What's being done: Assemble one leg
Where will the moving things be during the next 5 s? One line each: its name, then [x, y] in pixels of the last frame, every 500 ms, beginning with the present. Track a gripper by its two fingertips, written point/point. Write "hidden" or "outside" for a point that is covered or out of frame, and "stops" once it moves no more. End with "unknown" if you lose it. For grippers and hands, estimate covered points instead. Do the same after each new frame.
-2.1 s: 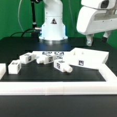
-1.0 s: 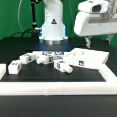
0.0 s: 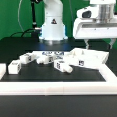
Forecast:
white square tabletop: [86, 58] [86, 58] [86, 58] [84, 59] [80, 60] [77, 61] [75, 63] [75, 67] [74, 69] [73, 71] [78, 74]
white table leg: [63, 66] [63, 66] [63, 66] [59, 69] [50, 75] [48, 76] [48, 76] [48, 76] [47, 77] [45, 77] [45, 77]
white table leg: [47, 59] [47, 59] [47, 59] [47, 59] [47, 59] [46, 59] [44, 59] stops
gripper: [91, 49]/[107, 49] [92, 53]/[108, 54] [93, 59]/[109, 60] [98, 60]/[104, 60] [98, 60]/[99, 60] [93, 59]/[94, 59] [92, 60]/[94, 60] [94, 65]/[95, 65] [94, 66]/[95, 66] [93, 69]/[94, 69] [98, 74]/[100, 74]

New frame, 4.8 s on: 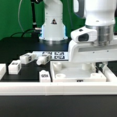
gripper: [98, 73]/[99, 73] [98, 74]/[100, 73] [89, 60]/[106, 58] [69, 52]/[87, 50] [61, 56]/[78, 54] [38, 58]/[56, 55] [41, 57]/[59, 54] [29, 56]/[47, 53] [23, 57]/[41, 55] [17, 58]/[36, 55] [3, 59]/[22, 58]

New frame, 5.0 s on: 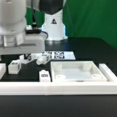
white square tabletop: [78, 74] [78, 74] [78, 74] [78, 74] [78, 74] [82, 74] [83, 74] stops
white table leg: [15, 67] [15, 67] [15, 67] [15, 67] [15, 66] [19, 65] [20, 65] [20, 65] hidden hidden hidden
gripper: [3, 59]/[22, 58] [6, 59]/[25, 58] [5, 63]/[24, 62] [9, 66]/[27, 66] [9, 69]/[28, 69] [16, 69]/[34, 69] [9, 68]/[27, 67] [9, 68]/[28, 67] [10, 69]/[28, 68] [13, 68]/[27, 68] [17, 68]/[25, 68]

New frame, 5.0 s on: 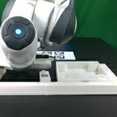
white table leg: hidden [23, 52] [25, 52] [35, 47] [50, 51] [65, 52] [79, 54] [90, 55] [96, 57] [100, 60] [104, 62]
gripper: [17, 68]/[25, 68] [18, 54]/[27, 54] [20, 53]/[29, 53] [29, 43]/[40, 44] [41, 44]/[51, 44] [63, 44]/[73, 44] [75, 45]/[85, 44] [82, 45]/[92, 44] [99, 46]/[109, 45] [102, 49]/[111, 49] [101, 52]/[111, 51]

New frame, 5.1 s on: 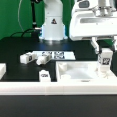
white table leg: [105, 63] [104, 65] [103, 66] [103, 66] [103, 66] [103, 66] stops
gripper: [101, 52]/[111, 52] [100, 57]/[110, 56] [98, 57]/[112, 57] [94, 52]/[115, 51] [92, 55]/[113, 54] [90, 57]/[111, 55] [96, 58]/[107, 57] [97, 58]/[106, 57] [97, 57]/[107, 58] [99, 57]/[107, 59] [95, 57]/[113, 61]

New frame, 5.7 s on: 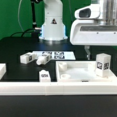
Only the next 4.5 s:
gripper: [93, 59]/[115, 59] [93, 61]/[112, 59] [96, 60]/[108, 59] [97, 60]/[106, 60] [97, 60]/[107, 61] [100, 59]/[108, 61] [94, 59]/[114, 62] [92, 60]/[114, 61] [94, 61]/[112, 60] [97, 61]/[109, 60]

